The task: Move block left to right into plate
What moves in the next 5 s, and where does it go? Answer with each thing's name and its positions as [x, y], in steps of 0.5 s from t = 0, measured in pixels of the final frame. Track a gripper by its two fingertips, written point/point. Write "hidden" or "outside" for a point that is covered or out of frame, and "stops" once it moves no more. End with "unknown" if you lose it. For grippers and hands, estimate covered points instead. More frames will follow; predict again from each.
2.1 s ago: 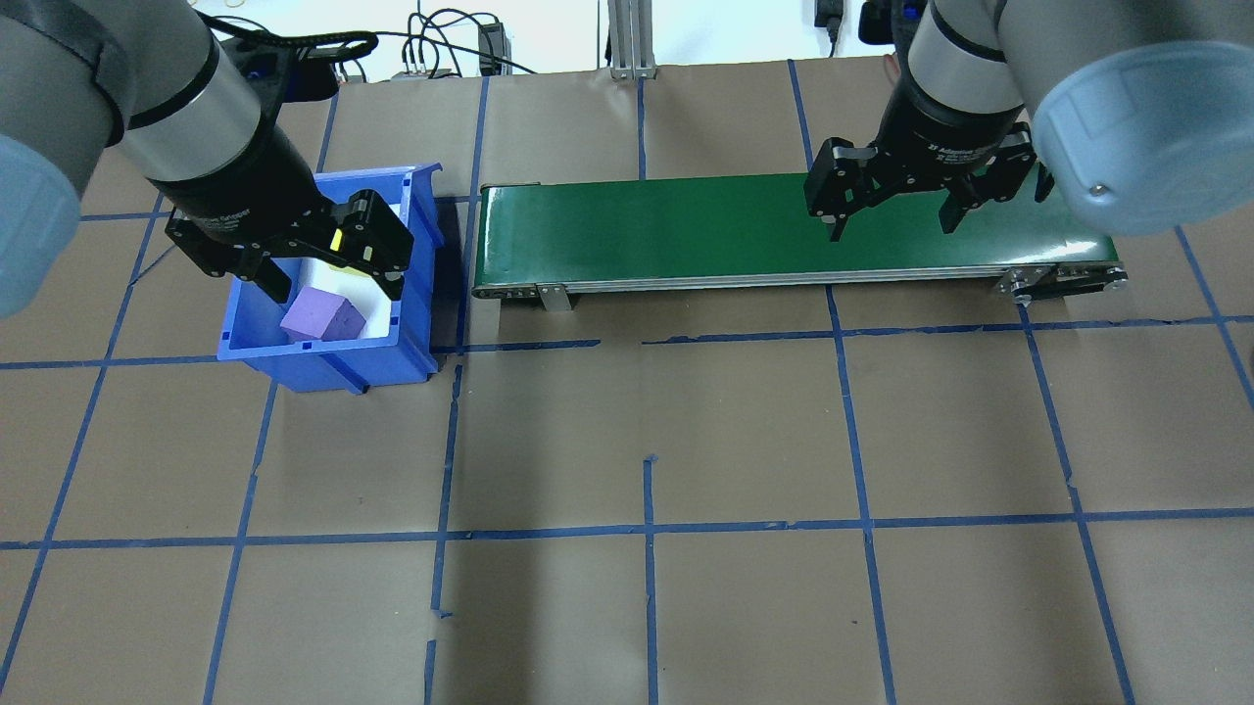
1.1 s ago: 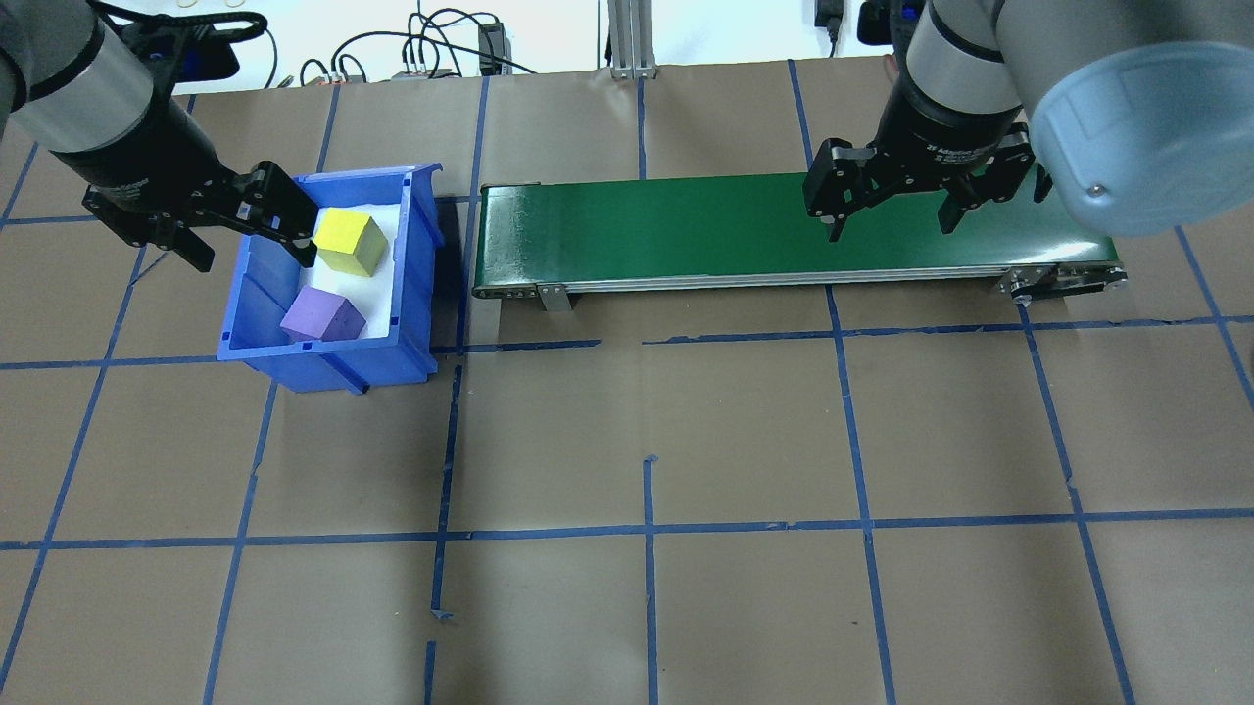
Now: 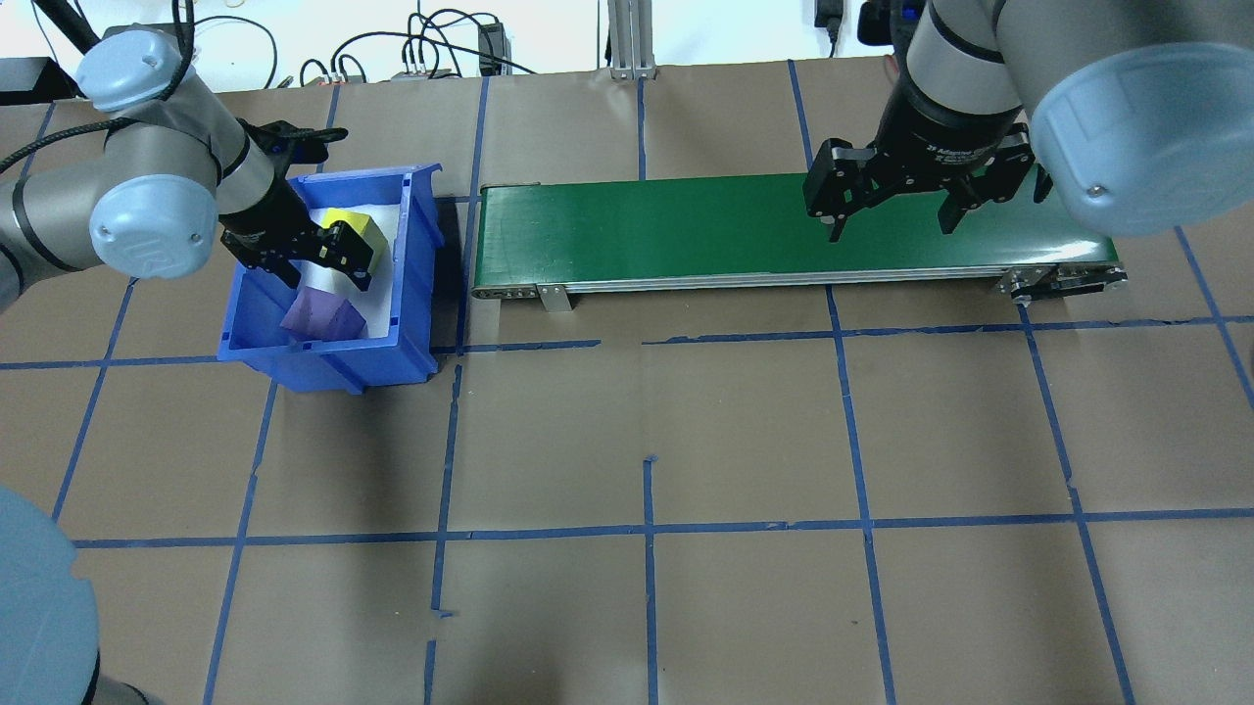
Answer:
purple block: [323, 319] [323, 319] [323, 319] [323, 319] [322, 317] [315, 299] [340, 255] [465, 195] [512, 212] [551, 231] [576, 227]
robot's left gripper: [300, 282]/[366, 284] [309, 300]/[372, 307] [296, 290]/[360, 299] [299, 292]/[362, 302] [326, 306]/[351, 310] [313, 261]/[339, 266] [357, 155]/[388, 164] [462, 162]/[490, 168] [511, 186]/[566, 200] [512, 200]/[576, 214] [434, 154]/[503, 168]

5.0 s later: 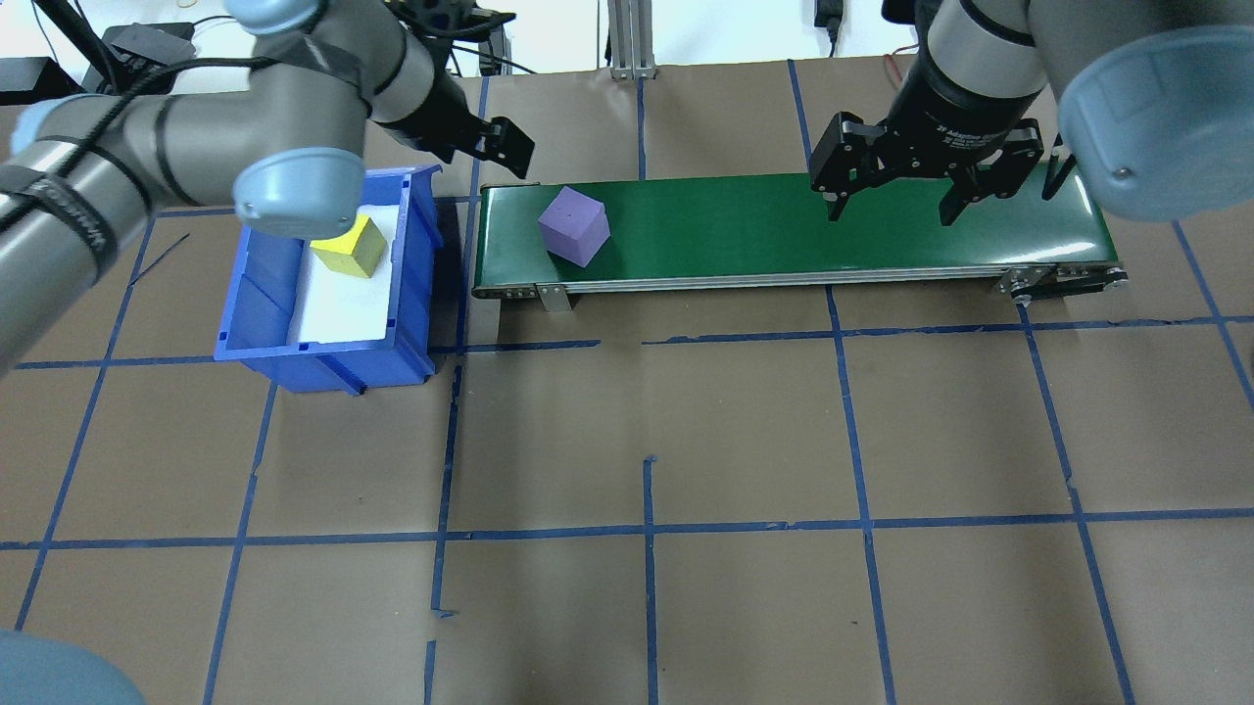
purple block: [574, 227] [601, 224] [617, 223] [646, 223] [677, 221] [698, 220] [729, 218] [757, 217] [782, 217] [803, 216] [838, 213]
yellow block: [349, 243] [349, 243] [349, 243] [349, 243] [348, 240] [339, 215] [406, 182] [493, 202] [533, 215] [552, 219] [585, 217]
robot's left gripper: [444, 156]/[513, 170] [323, 171]/[389, 183] [316, 211]/[378, 221] [323, 220]/[383, 231] [355, 240]/[378, 245] [333, 193]/[357, 199] [389, 136]/[416, 142] [474, 181]/[533, 195] [486, 188]/[551, 199] [403, 186]/[480, 199] [292, 257]/[387, 266]
robot's right gripper: [834, 213]/[939, 218] [835, 219]/[939, 220] [831, 242]/[927, 228] [819, 253]/[906, 238] [844, 238]/[923, 232] [912, 216]/[983, 224] [969, 203]/[1029, 220] [962, 226]/[1021, 245] stops

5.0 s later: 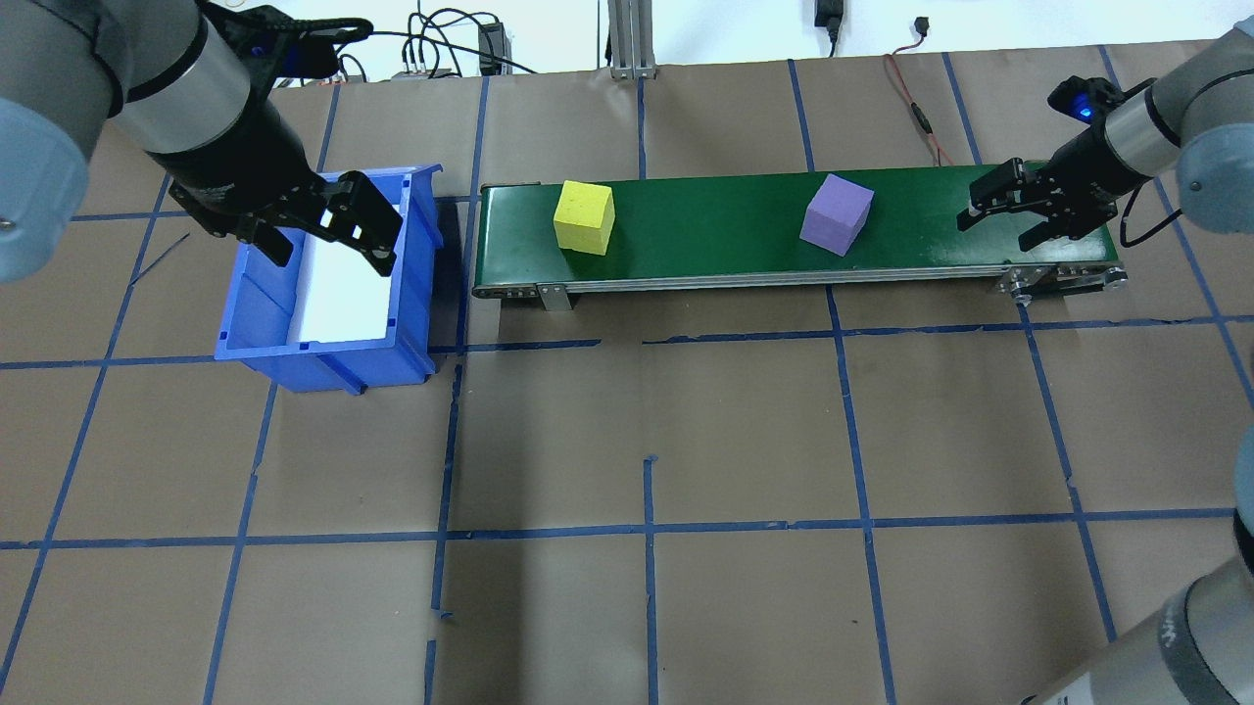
purple block: [837, 213] [861, 213] [888, 211] [916, 211] [937, 211] [960, 208] [966, 203] [1001, 198] [1080, 200] hidden hidden
yellow block: [584, 217] [609, 216] [633, 215] [661, 214] [682, 213] [710, 211] [739, 210] [766, 210] [784, 210] [810, 208] [842, 207]
robot's left gripper: [294, 253]/[389, 262] [274, 282]/[373, 291] [269, 282]/[369, 291] [245, 283]/[347, 296] [240, 281]/[342, 295] [254, 279]/[355, 290] [250, 285]/[354, 282] [257, 281]/[361, 275] [265, 282]/[368, 274] stops
robot's right gripper: [961, 227]/[1019, 247] [966, 208]/[1024, 244] [971, 194]/[1028, 237] [947, 172]/[1002, 222] [939, 172]/[992, 224] [938, 167]/[989, 216] [945, 195]/[967, 215] [970, 203]/[984, 213] [1101, 205]/[1119, 212] outside outside

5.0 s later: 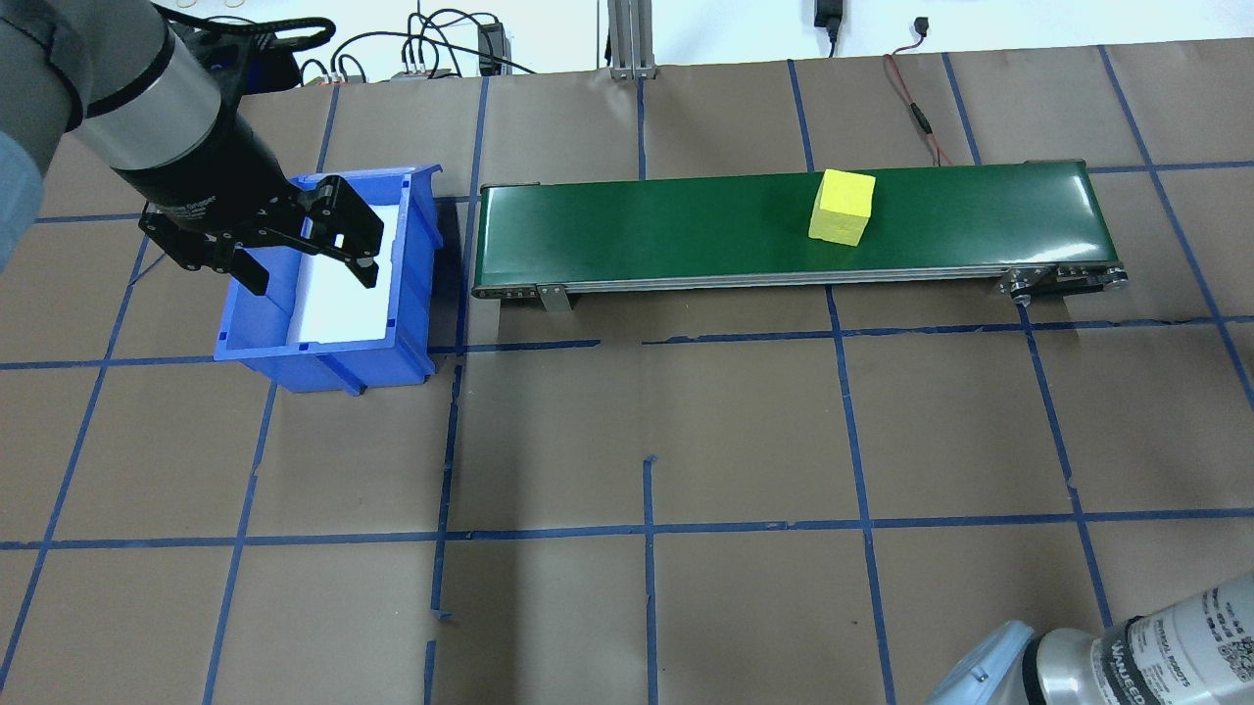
yellow block: [841, 208] [868, 206] [891, 206] [918, 204] [943, 202] [966, 202] [988, 201] [998, 204] [1009, 206] [1134, 239] hidden
robot's right gripper: outside outside outside outside [1118, 176]/[1200, 193] [998, 166]/[1072, 193] [970, 173]/[1034, 200] [973, 207]/[1003, 220] [988, 212]/[1010, 220] [1099, 238]/[1124, 244] outside

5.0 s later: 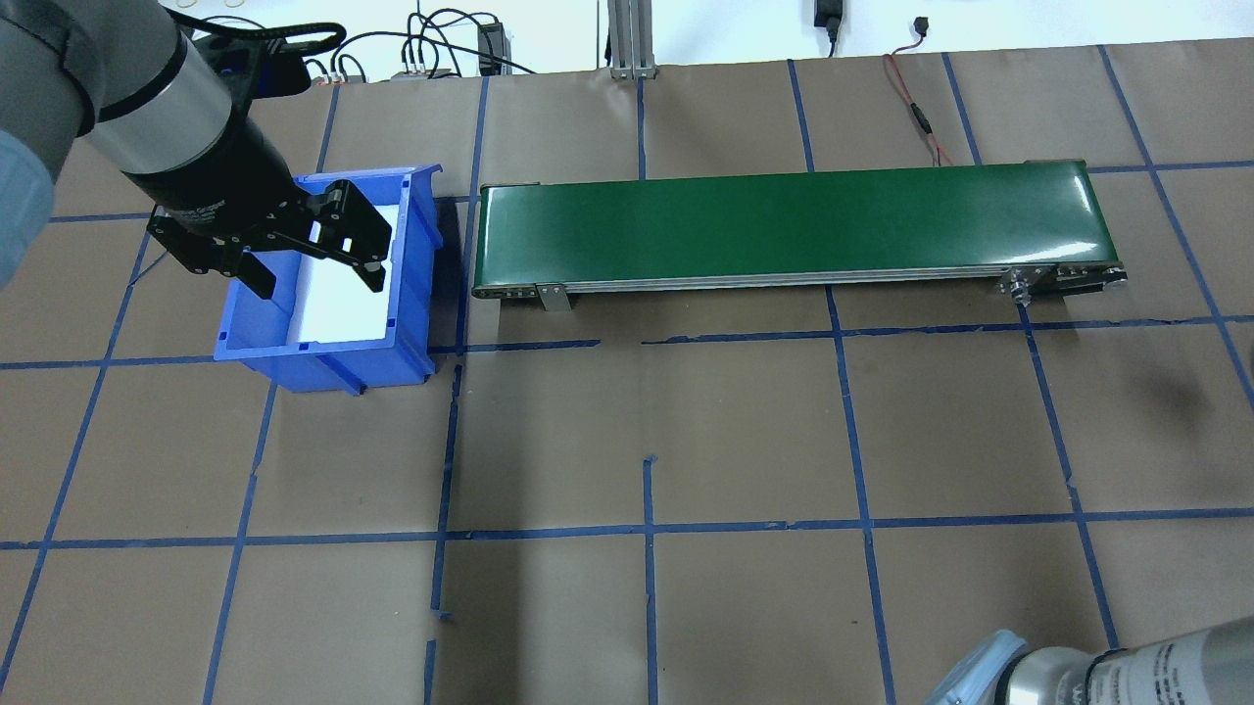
robot's right gripper: outside outside outside outside outside outside outside outside outside [1008, 218]/[1103, 208] [826, 234]/[934, 236]

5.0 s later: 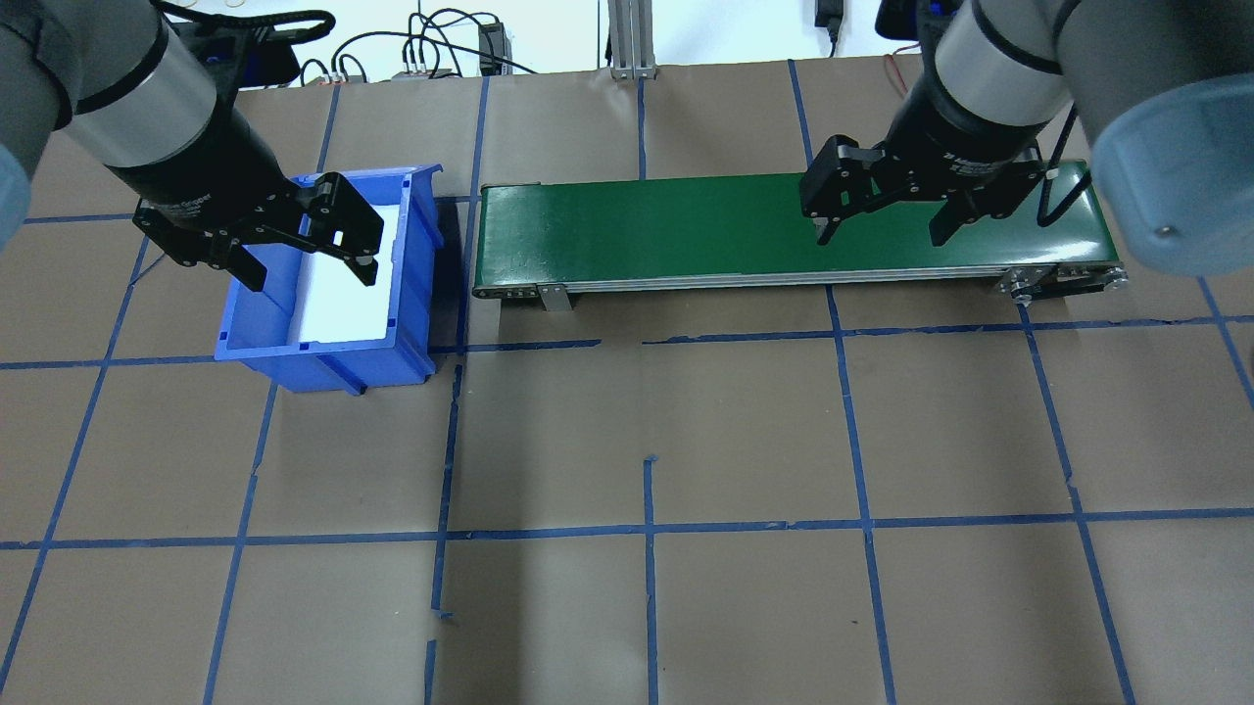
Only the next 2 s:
robot's right gripper: [829, 234]/[935, 235] [842, 216]/[957, 218] [838, 252]/[952, 257] [831, 283]/[944, 288] [835, 275]/[947, 281]

